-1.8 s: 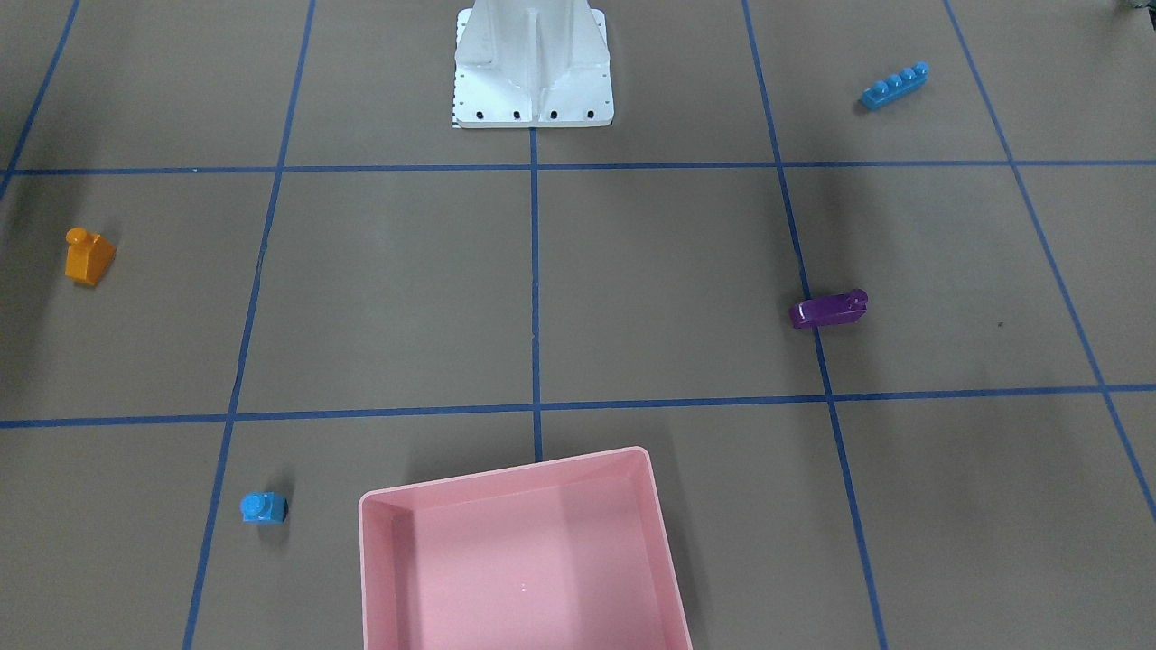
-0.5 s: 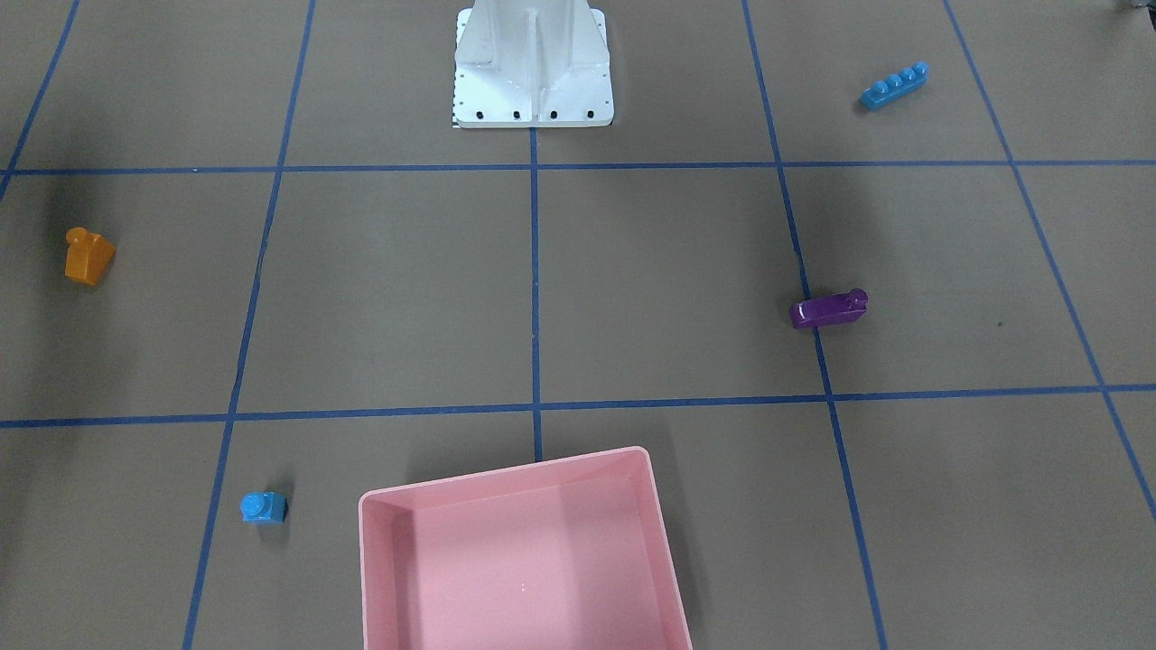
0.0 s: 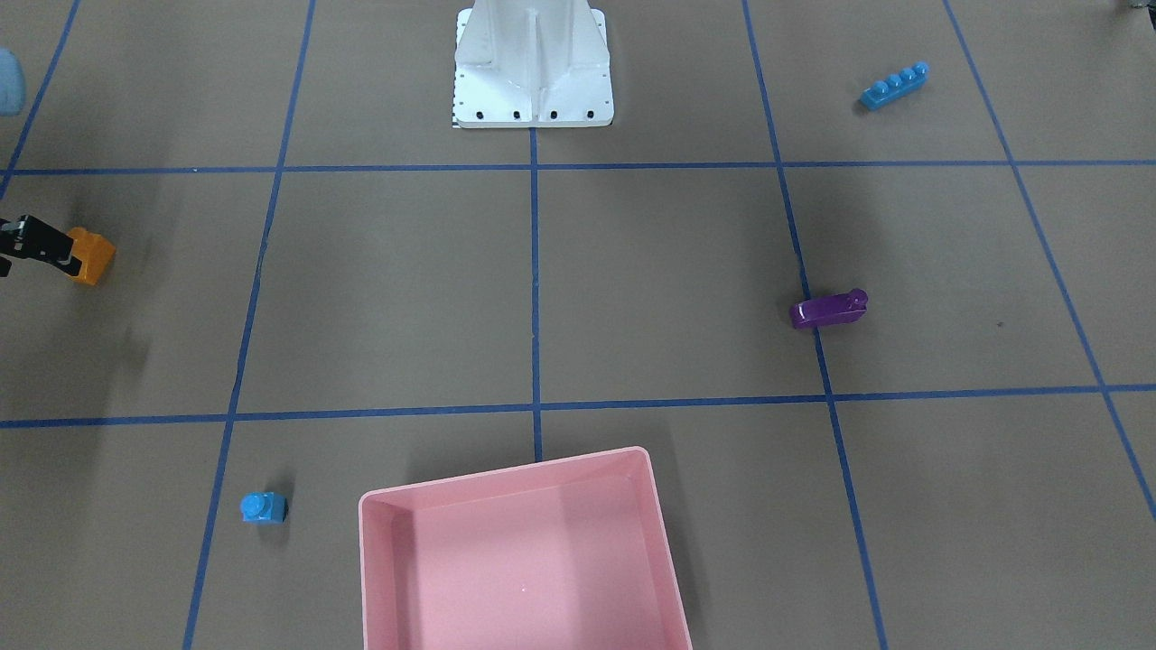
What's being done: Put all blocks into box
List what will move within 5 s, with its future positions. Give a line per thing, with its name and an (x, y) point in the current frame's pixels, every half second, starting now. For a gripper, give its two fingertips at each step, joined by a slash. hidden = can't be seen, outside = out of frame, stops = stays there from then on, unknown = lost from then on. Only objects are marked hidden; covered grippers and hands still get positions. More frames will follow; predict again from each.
orange block: (89, 256) (87, 259) (85, 261) (83, 264) (61, 273) (40, 282) (88, 304) (150, 329) (219, 372) (301, 441) (340, 482)
robot's left gripper: outside outside/(1154, 270) outside/(1143, 274) outside/(1128, 277) (1058, 301)/(992, 288) (943, 300)/(881, 276) (870, 297)/(818, 259) (854, 314)/(808, 273) (856, 327)/(811, 286) stops
robot's right gripper: (77, 272)/(12, 274) (125, 258)/(63, 259) (119, 254)/(67, 253) (84, 260)/(61, 259) (45, 255)/(23, 255) (45, 272)/(21, 273) (74, 294)/(47, 294) (148, 318)/(120, 315) (246, 368)/(217, 364) (315, 427)/(282, 420) (356, 480)/(322, 473)

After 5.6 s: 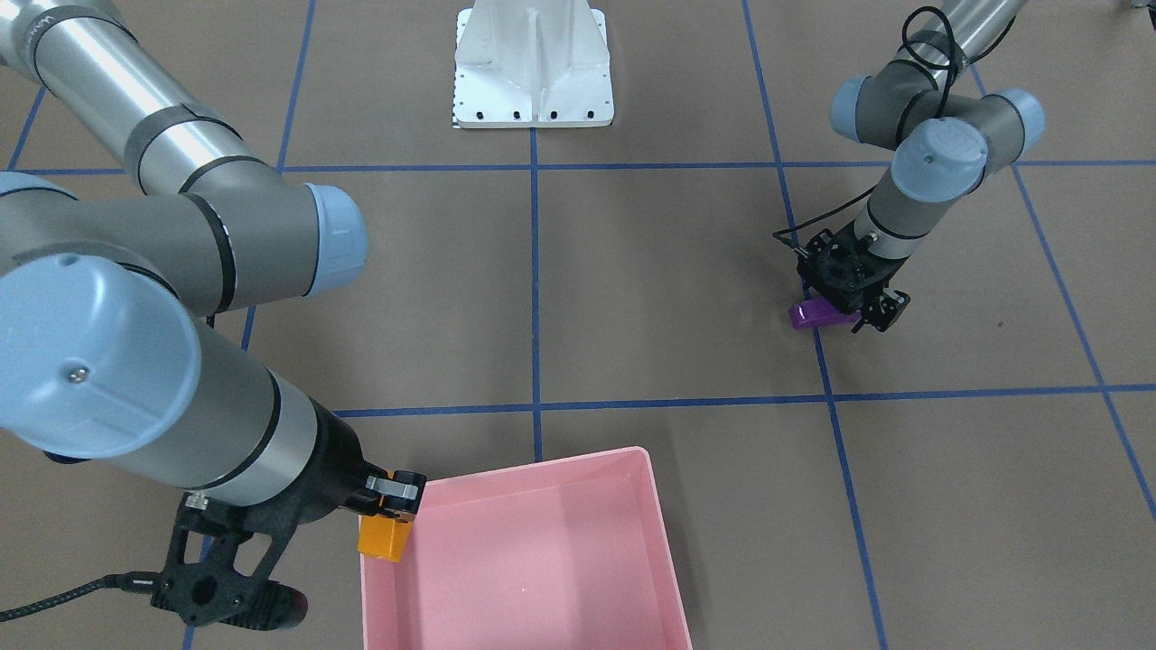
orange block: (385, 529) (413, 534) (426, 540) (430, 545) stops
purple block: (829, 311) (829, 311) (827, 301) (824, 286) (820, 270) (742, 320) (682, 428) (636, 553) (630, 572) stops
robot's left gripper: (853, 329)/(810, 289) (853, 328)/(812, 290) (855, 327)/(823, 299) (847, 300)/(829, 285) (823, 263)/(802, 248) (761, 303)/(734, 291) (678, 420)/(645, 412) (646, 526)/(611, 522) (646, 562)/(612, 558) (640, 560)/(607, 556) (637, 556)/(604, 552)
robot's right gripper: (405, 510)/(372, 504) (435, 525)/(404, 520) (468, 524)/(401, 513) (477, 535)/(387, 519) (417, 529)/(322, 509) (280, 510)/(187, 506) (259, 491)/(171, 493) (284, 483)/(202, 484) (273, 495)/(191, 495) (281, 528)/(202, 530) (296, 525)/(218, 526)

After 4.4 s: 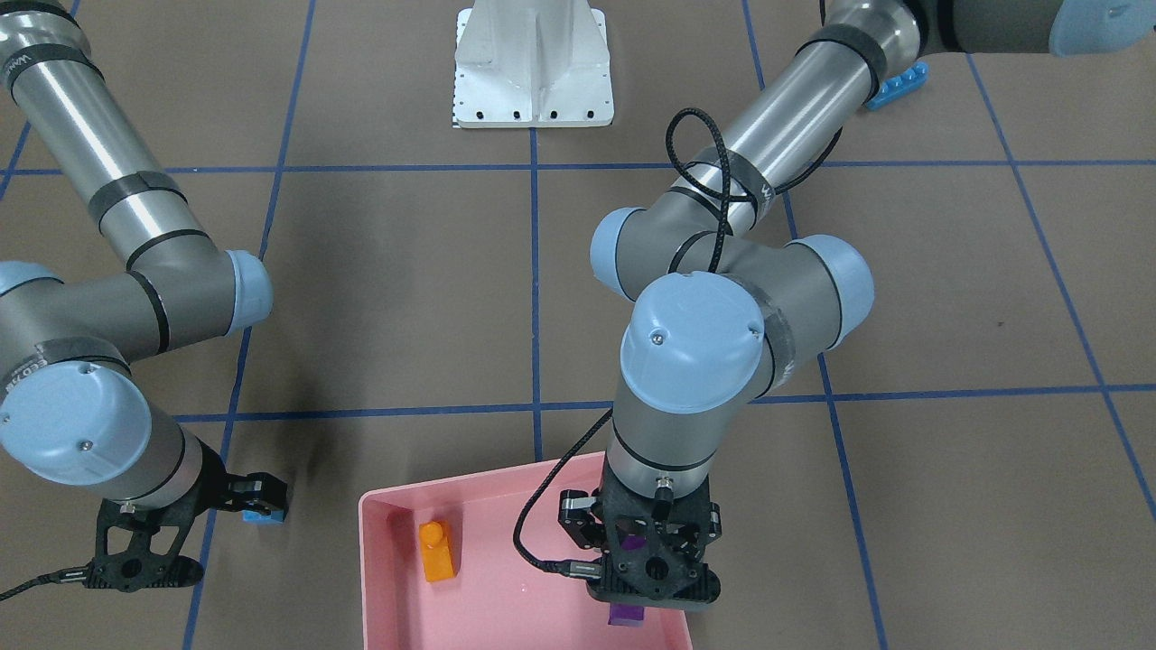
small blue block: (264, 509) hidden hidden hidden hidden hidden (383, 552) hidden hidden hidden hidden
robot's left gripper: (640, 560)/(607, 556) (639, 558)/(606, 554) (633, 554)/(600, 551) (657, 552)/(569, 544) (656, 524)/(568, 516) (765, 461)/(678, 446) (897, 352)/(813, 331) (955, 262)/(877, 241) (995, 209)/(925, 184) (972, 167)/(909, 143) (939, 124)/(887, 95)
robot's right gripper: (272, 522)/(193, 524) (293, 529)/(215, 531) (300, 515)/(226, 517) (278, 517)/(239, 517) (264, 487)/(232, 485) (306, 484)/(272, 484) (379, 547)/(345, 552) (438, 552)/(404, 558) (458, 530)/(375, 536) (370, 446)/(284, 444) (222, 350)/(142, 351)

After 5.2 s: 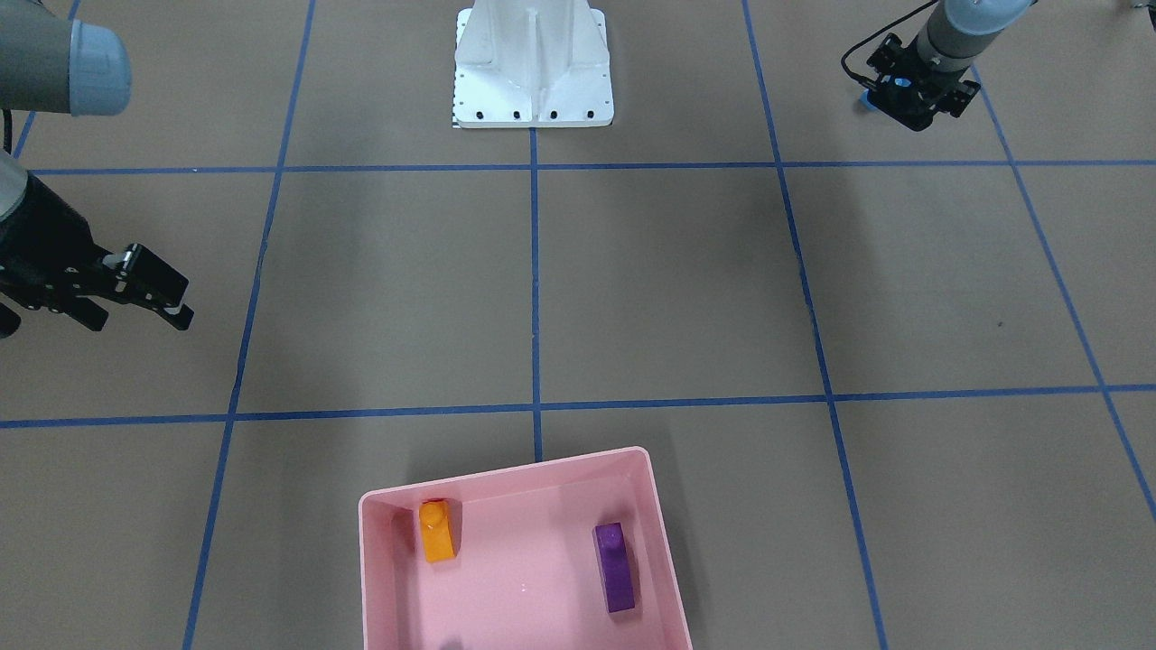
long blue studded block: (896, 85) (896, 85) (896, 85) (896, 85) (896, 85) (894, 85) (892, 85) (889, 85) (876, 71) (851, 89) (824, 114)
robot's left gripper: (930, 111)/(882, 81) (917, 87)/(874, 55) (908, 78)/(866, 47) (911, 86)/(869, 57) (909, 97)/(868, 69) (910, 101)/(869, 73) (903, 98)/(866, 75) (892, 92)/(876, 82) (890, 76)/(873, 67) (863, 52)/(844, 45) (806, 98)/(786, 92)
robot's right gripper: (188, 324)/(109, 325) (126, 276)/(51, 273) (87, 245)/(14, 240) (72, 232)/outside (60, 219)/outside (56, 214)/outside (56, 214)/outside (56, 214)/outside (53, 214)/outside (36, 211)/outside outside

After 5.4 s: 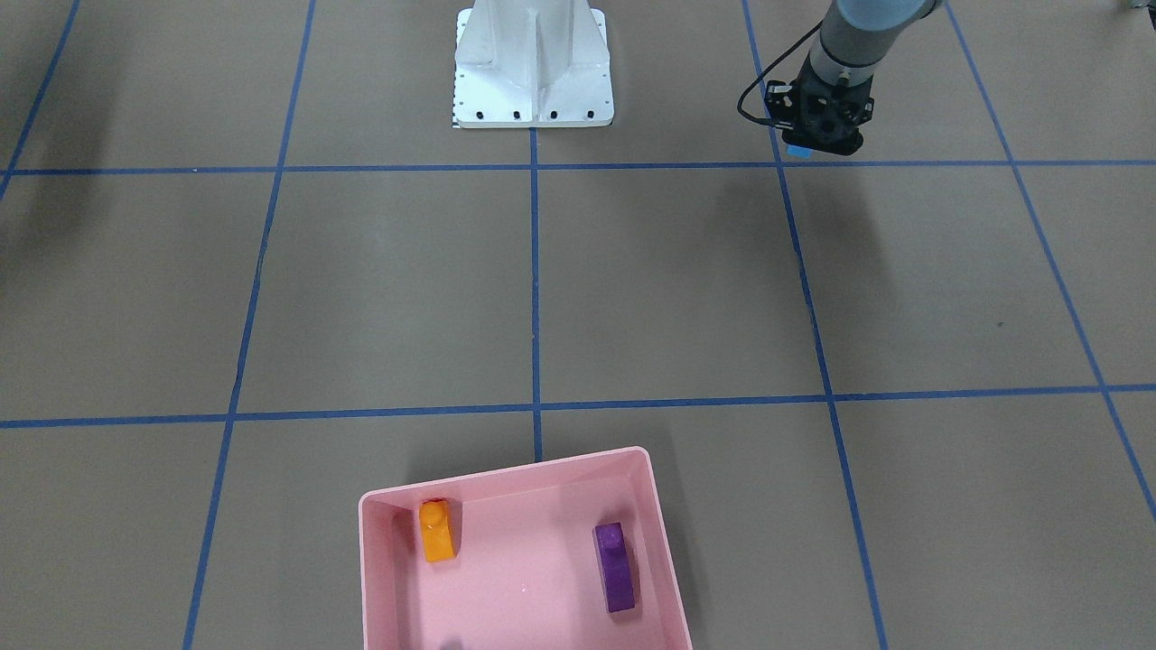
long blue studded block: (800, 135) (785, 171) (770, 207) (755, 242) (758, 244) (756, 251) (753, 259) (722, 299) (692, 338) (659, 400) (622, 516)
robot's left gripper: (809, 139)/(787, 134) (793, 179)/(768, 175) (767, 228)/(739, 225) (768, 243)/(739, 239) (770, 246)/(740, 242) (773, 253)/(742, 248) (767, 261)/(735, 255) (766, 262)/(735, 257) (728, 300)/(695, 297) (655, 433)/(623, 433) (635, 516)/(605, 521)

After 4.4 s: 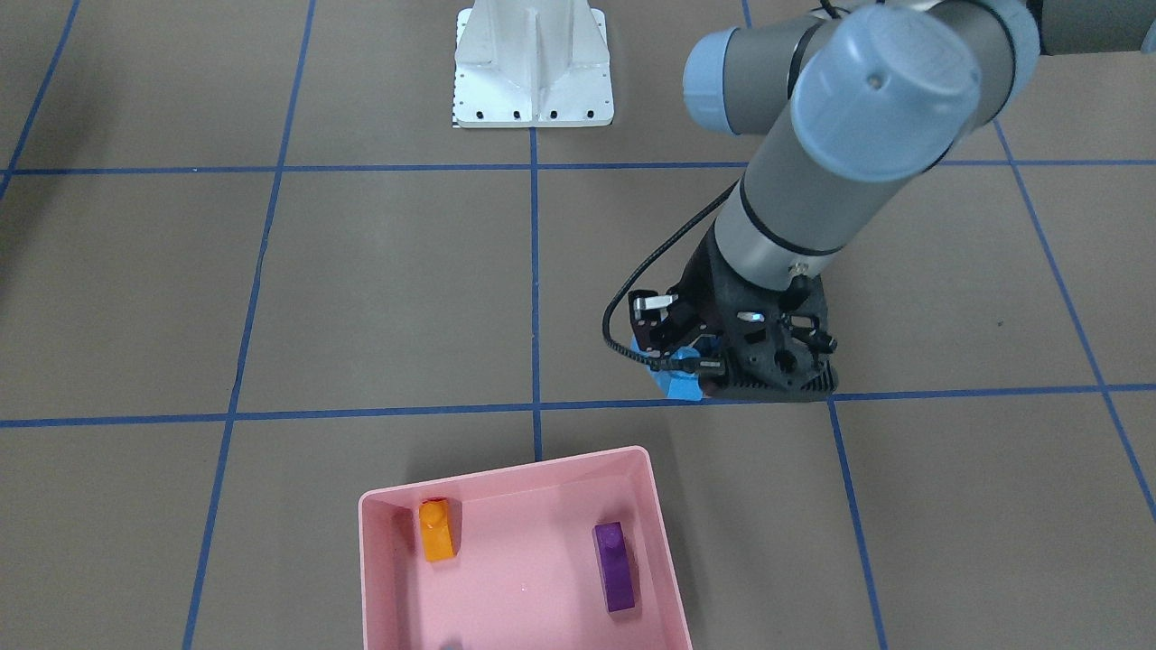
long blue studded block: (670, 367) (633, 482) (593, 526) (551, 530) (509, 534) (506, 534) (506, 530) stops
green block: hidden hidden hidden hidden hidden (161, 491) (281, 537) (425, 591) (515, 627) stops
robot's left gripper: (676, 390)/(644, 389) (637, 502)/(607, 506) (622, 528)/(592, 536) (660, 527)/(582, 548) (819, 522)/(744, 546) (1048, 467)/(964, 477) (1149, 402)/(1061, 400) outside/(1084, 388) outside/(1109, 391) outside/(1110, 385) outside/(1106, 370)
robot's right gripper: outside outside outside outside outside (162, 480)/(115, 486) (405, 549)/(368, 555) (499, 546)/(464, 550) (507, 531)/(418, 547) (231, 495)/(130, 521) outside

